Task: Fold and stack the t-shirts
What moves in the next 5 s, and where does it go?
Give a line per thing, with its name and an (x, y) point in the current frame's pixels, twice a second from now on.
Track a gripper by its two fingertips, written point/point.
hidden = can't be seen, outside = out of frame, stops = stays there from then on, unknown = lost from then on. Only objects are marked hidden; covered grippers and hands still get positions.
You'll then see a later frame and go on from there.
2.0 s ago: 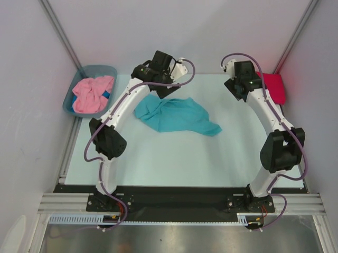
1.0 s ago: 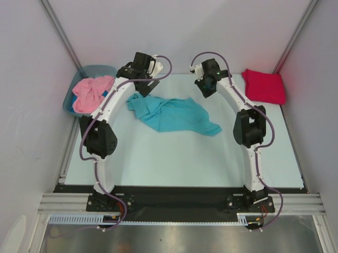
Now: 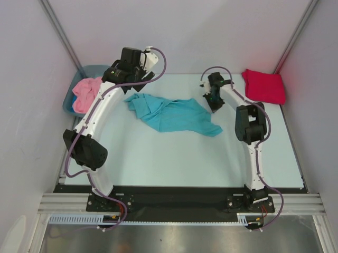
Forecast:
teal t-shirt: (175, 114) (175, 114) (175, 114) (175, 114) (175, 114) (177, 114) (199, 117) (214, 119) stops
robot's left gripper: (125, 70)/(138, 83) (126, 67)/(139, 80) (128, 68)/(141, 81) (129, 68)/(142, 81) (131, 68)/(144, 82) (131, 68)/(144, 82) (132, 67)/(144, 81) (167, 89)/(173, 106) (189, 98)/(192, 114) (193, 101)/(194, 117) (193, 113)/(192, 117)
robot's right gripper: (214, 112)/(214, 112) (235, 117)/(241, 115) (210, 106)/(220, 101) (196, 113)/(204, 109) (199, 114)/(207, 110) (208, 113)/(208, 113) (247, 117)/(247, 117) (237, 118)/(248, 116) (228, 118)/(238, 115) stops

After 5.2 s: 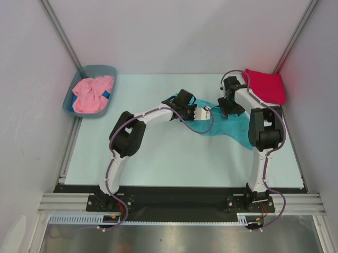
robot's left gripper: (192, 117)/(192, 117) (189, 105)/(189, 105) (185, 104)/(185, 104) (175, 100)/(175, 101) (166, 97)/(166, 99) (179, 92)/(183, 101) (189, 94)/(195, 105) (182, 99)/(188, 110) (182, 95)/(188, 105) (185, 93)/(191, 104) (185, 102)/(187, 106)
robot's right gripper: (227, 118)/(238, 115) (224, 121)/(234, 118) (227, 120)/(227, 120) stops

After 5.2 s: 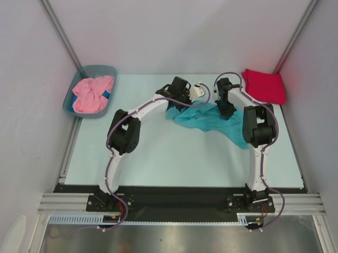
teal t-shirt: (210, 118) (204, 119) (198, 121) (185, 128) stops
robot's left gripper: (185, 106)/(185, 106) (156, 92)/(156, 92) (143, 114)/(143, 114) (145, 124)/(141, 141) (145, 114)/(150, 128) (145, 118)/(153, 131) (135, 113)/(147, 125) (120, 108)/(134, 119) stops
robot's right gripper: (227, 119)/(227, 119) (227, 119)/(227, 119) (227, 119)/(227, 119) (227, 119)/(227, 119) (219, 110)/(226, 107) (206, 101)/(215, 95) (189, 99)/(196, 93) (174, 110)/(182, 102) (169, 111)/(177, 102) (173, 110)/(179, 103) (178, 107)/(178, 106)

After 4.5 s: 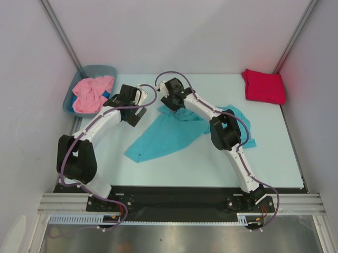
teal t-shirt: (185, 129) (185, 129) (186, 127) (198, 116) (199, 117) (202, 115) (204, 114) (205, 115) stops
robot's left gripper: (118, 111)/(132, 121) (118, 110)/(133, 120) (120, 108)/(134, 118) (123, 106)/(138, 116) (130, 106)/(143, 117) (139, 108)/(149, 121) (167, 97)/(171, 112) (178, 100)/(177, 114) (157, 113)/(158, 126) (147, 98)/(154, 109) (142, 106)/(153, 113)
robot's right gripper: (174, 109)/(179, 103) (178, 107)/(178, 107) (186, 95)/(186, 95) (211, 73)/(211, 73) (216, 77)/(216, 77) (228, 67)/(228, 67) (225, 76)/(225, 76) (221, 82)/(221, 82) (227, 76)/(227, 76) stops

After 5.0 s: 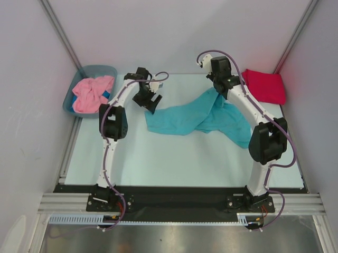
teal t-shirt: (205, 117) (205, 117) (200, 112) (196, 107) (187, 104) (168, 110) stops
robot's left gripper: (142, 107)/(153, 114) (145, 111)/(150, 114) (148, 114)/(149, 114) (146, 113)/(146, 113) (115, 56)/(115, 56) (111, 57)/(111, 57) (119, 62)/(119, 62) (126, 63)/(126, 63) (128, 63)/(128, 63) stops
robot's right gripper: (226, 78)/(226, 78) (226, 77)/(226, 77) (225, 77)/(225, 77) (224, 78)/(224, 78) (213, 105)/(221, 95) (213, 96)/(223, 91) (188, 97)/(195, 92) (172, 109)/(178, 105) (164, 109)/(169, 104) (163, 101)/(170, 96) (160, 99)/(167, 95)

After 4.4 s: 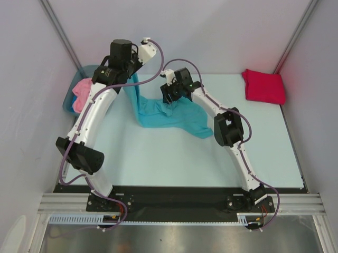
robot's left gripper: (129, 63)/(129, 63) (130, 65)/(130, 65) (131, 65)/(131, 65) (131, 67)/(131, 67) (131, 68)/(131, 68) (131, 67)/(131, 67) (132, 65)/(132, 65) (132, 65)/(132, 65) (133, 68)/(133, 68) stops
robot's right gripper: (164, 101)/(170, 97) (160, 98)/(167, 94) (159, 105)/(165, 101) (164, 105)/(164, 105) (164, 113)/(164, 113) (168, 130)/(169, 122) (176, 113)/(181, 108) (164, 112)/(169, 109) (167, 120)/(171, 117) (168, 124)/(172, 121) (165, 123)/(169, 121)

